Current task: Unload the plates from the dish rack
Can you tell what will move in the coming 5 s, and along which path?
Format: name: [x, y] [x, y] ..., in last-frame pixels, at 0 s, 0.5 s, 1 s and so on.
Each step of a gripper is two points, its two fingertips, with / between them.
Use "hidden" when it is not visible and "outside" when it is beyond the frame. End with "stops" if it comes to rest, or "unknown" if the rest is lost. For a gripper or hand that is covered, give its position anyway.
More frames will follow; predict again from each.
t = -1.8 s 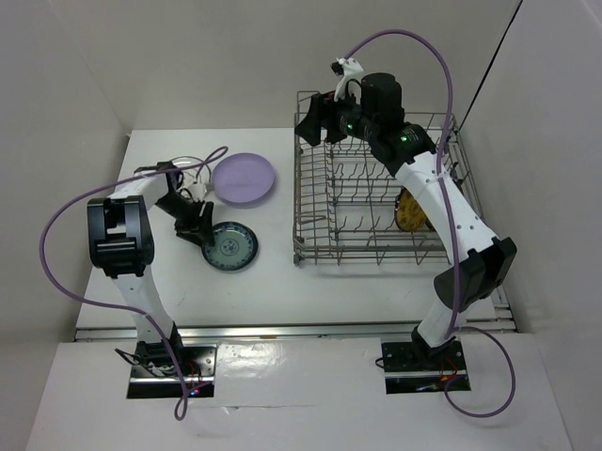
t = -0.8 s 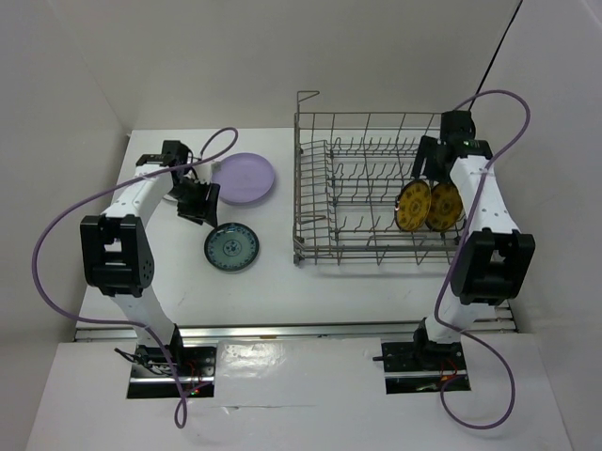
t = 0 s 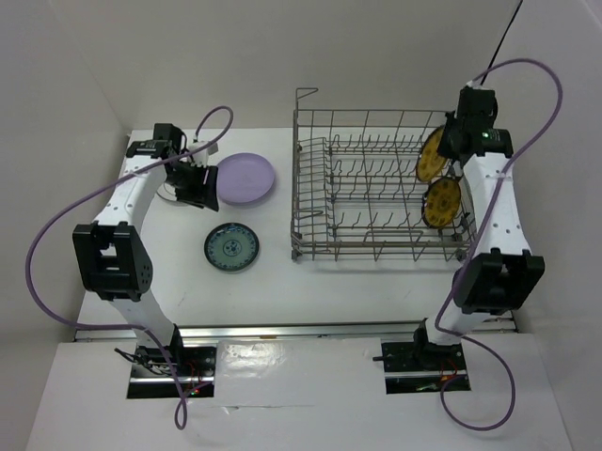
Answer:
yellow patterned plate: [432, 154] [360, 119] [275, 145] [254, 161] [241, 175] [226, 204] [224, 245] [230, 250] stops
robot's left gripper: [204, 207]/[219, 209] [204, 177]/[224, 183] [214, 155]/[233, 164] [222, 157]/[233, 161] [228, 173]/[228, 173] [203, 213]/[203, 213] [206, 241]/[208, 241] [203, 239]/[217, 241] [202, 222]/[216, 224] [201, 219]/[216, 221] [202, 216]/[216, 218]
robot's right gripper: [446, 151]/[448, 152] [358, 111]/[361, 110] [282, 140]/[284, 139] [262, 156]/[263, 156] [253, 168]/[262, 163] [288, 135]/[306, 130] [309, 131]/[329, 125] [320, 129]/[343, 125] [434, 154]/[462, 164] [440, 201]/[461, 210] [452, 201]/[455, 201]

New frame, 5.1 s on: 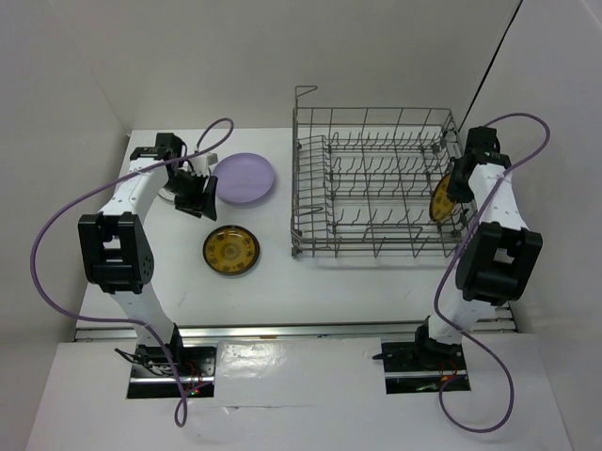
yellow patterned plate: [444, 196] [375, 111] [274, 129] [249, 146] [241, 156] [221, 195] [226, 234] [228, 244] [230, 248] stops
robot's left gripper: [202, 216]/[217, 218] [202, 200]/[222, 203] [214, 159]/[227, 162] [225, 160]/[234, 160] [227, 166]/[228, 166] [203, 205]/[204, 205] [213, 241]/[215, 241] [205, 241]/[219, 246] [203, 240]/[219, 249] [203, 249]/[219, 258] [206, 246]/[222, 255]
robot's right gripper: [453, 199]/[456, 200] [382, 103]/[385, 103] [278, 139]/[279, 138] [257, 150]/[258, 150] [249, 161]/[256, 157] [281, 139]/[296, 133] [284, 142]/[301, 135] [285, 145]/[302, 137] [285, 145]/[302, 138] [286, 145]/[303, 138] [292, 142]/[311, 134]

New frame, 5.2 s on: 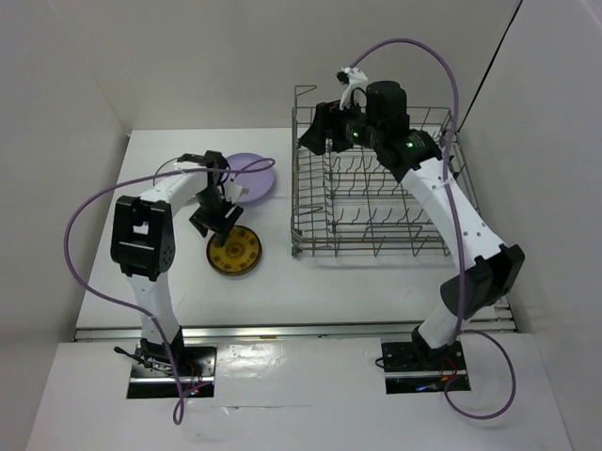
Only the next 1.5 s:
robot's left gripper: [206, 237]/[223, 245] [129, 172]/[166, 174] [49, 251]/[88, 244] [39, 274]/[81, 263]
robot's right gripper: [301, 140]/[323, 133] [388, 153]/[423, 165] [407, 200]/[442, 219] [416, 207]/[451, 226]

